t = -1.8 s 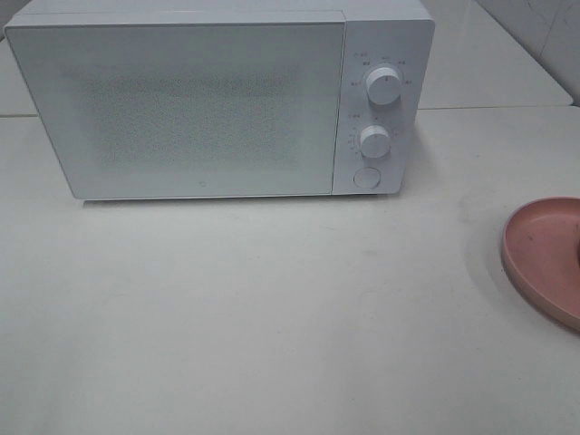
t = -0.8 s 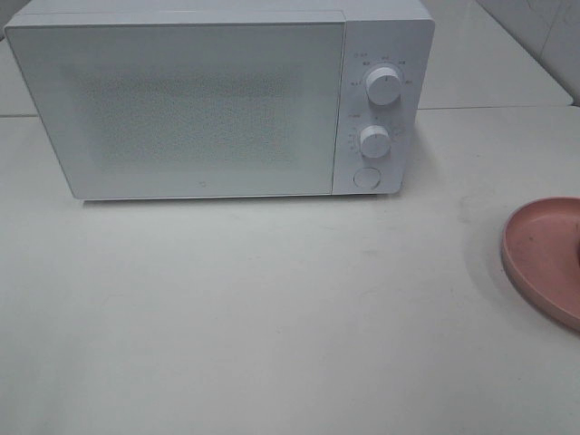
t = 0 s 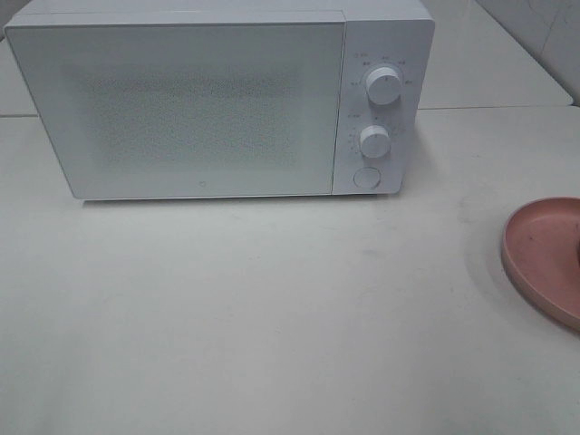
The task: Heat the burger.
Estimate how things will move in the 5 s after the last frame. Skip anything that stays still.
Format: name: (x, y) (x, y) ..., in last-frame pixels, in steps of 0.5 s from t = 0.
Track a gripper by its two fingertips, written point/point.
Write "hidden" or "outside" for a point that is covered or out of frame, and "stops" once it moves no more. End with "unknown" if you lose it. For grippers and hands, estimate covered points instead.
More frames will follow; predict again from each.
black robot gripper: outside outside outside outside (457, 134)/(467, 131) (418, 156)/(427, 154) (397, 176)/(405, 175) (395, 176)/(401, 175) (409, 183)/(411, 189) (405, 202)/(406, 210) (386, 207)/(387, 214)

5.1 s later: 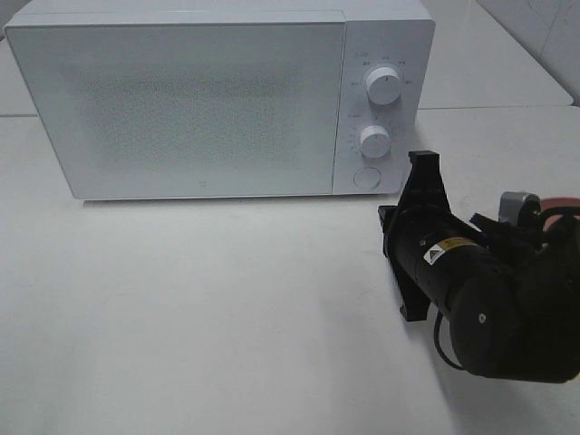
white microwave door: (190, 109) (190, 109) (190, 109) (190, 109) (190, 109) (190, 109) (181, 131) (155, 162) (105, 200) (98, 206) (97, 207)
black robot gripper: (382, 207)/(382, 214) (373, 188)/(374, 195) (368, 174)/(369, 180) (369, 172)/(370, 179) (363, 176)/(364, 182) (362, 171)/(362, 178) (361, 171)/(362, 178) (361, 171)/(362, 178) (361, 171)/(362, 177) (363, 169)/(364, 175) (367, 187)/(369, 194)

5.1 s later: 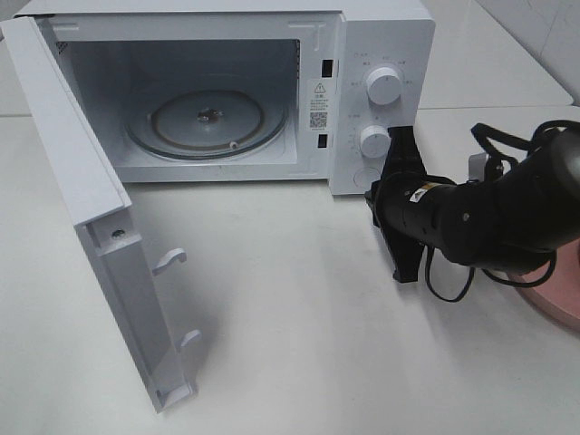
black robot gripper: (368, 192)/(370, 198) (362, 223)/(365, 229) (387, 250)/(393, 256) (440, 258)/(469, 250) (466, 248)/(543, 229) (485, 255)/(573, 239) (478, 271)/(558, 253) (479, 285)/(553, 266) (490, 289)/(546, 275) (505, 284)/(541, 273) (519, 279)/(537, 271)

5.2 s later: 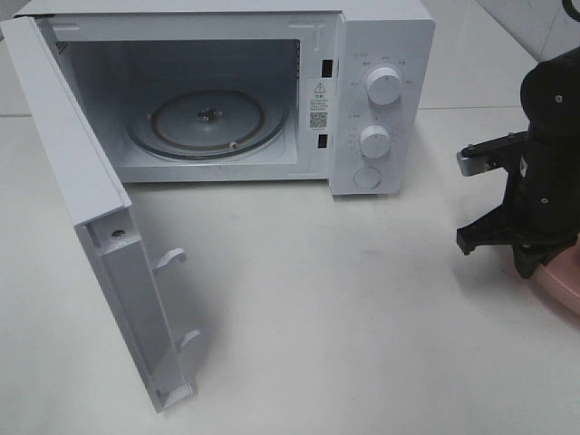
pink plate: (570, 259) (575, 249) (573, 246) (571, 245) (562, 242) (540, 236) (492, 229) (445, 221) (413, 217) (380, 220) (346, 219)
burger: hidden hidden hidden hidden hidden (561, 184) (501, 170) (439, 165) (399, 157) (362, 162) (328, 165)
black robot gripper: (525, 277)/(535, 270) (533, 264)/(543, 257) (536, 269)/(546, 262) (537, 278)/(547, 270) (538, 284)/(547, 276) (536, 285)/(542, 276) (520, 276)/(524, 266) (498, 266)/(500, 255) (478, 259)/(480, 248) (451, 257)/(452, 247) (419, 253)/(421, 242)

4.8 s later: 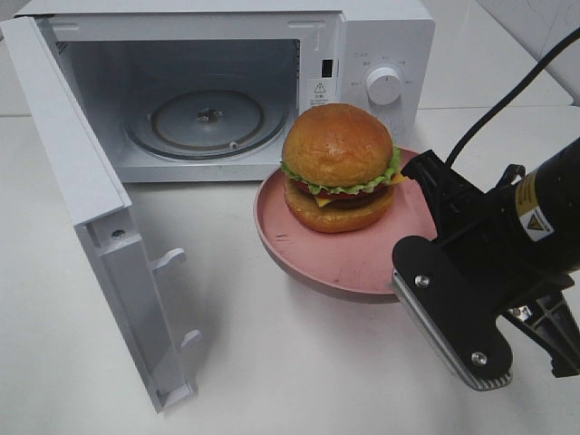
pink plate: (359, 223) (327, 214) (290, 189) (261, 179) (232, 168) (216, 160) (211, 146) (206, 134) (201, 126) (205, 119) (209, 118)
burger: (339, 168) (313, 161) (281, 139) (254, 131) (226, 121) (209, 116) (205, 106) (200, 94) (195, 88) (198, 84) (201, 83)
black robot gripper: (432, 258)/(434, 247) (400, 245)/(401, 234) (355, 216)/(357, 206) (316, 204)/(318, 195) (281, 191)/(283, 182) (261, 180)/(263, 172) (255, 165)/(256, 156) (247, 149)/(249, 142) (241, 142)/(243, 135) (245, 137)/(247, 129) (242, 157)/(245, 115)

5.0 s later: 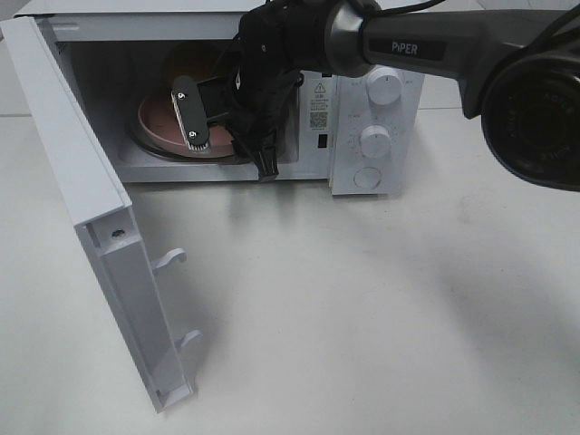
black robot gripper: (242, 157)/(245, 115) (259, 186)/(263, 136) (288, 196)/(294, 145) (343, 224)/(352, 173) (398, 252)/(410, 201) (470, 286)/(487, 233) outside outside outside outside outside

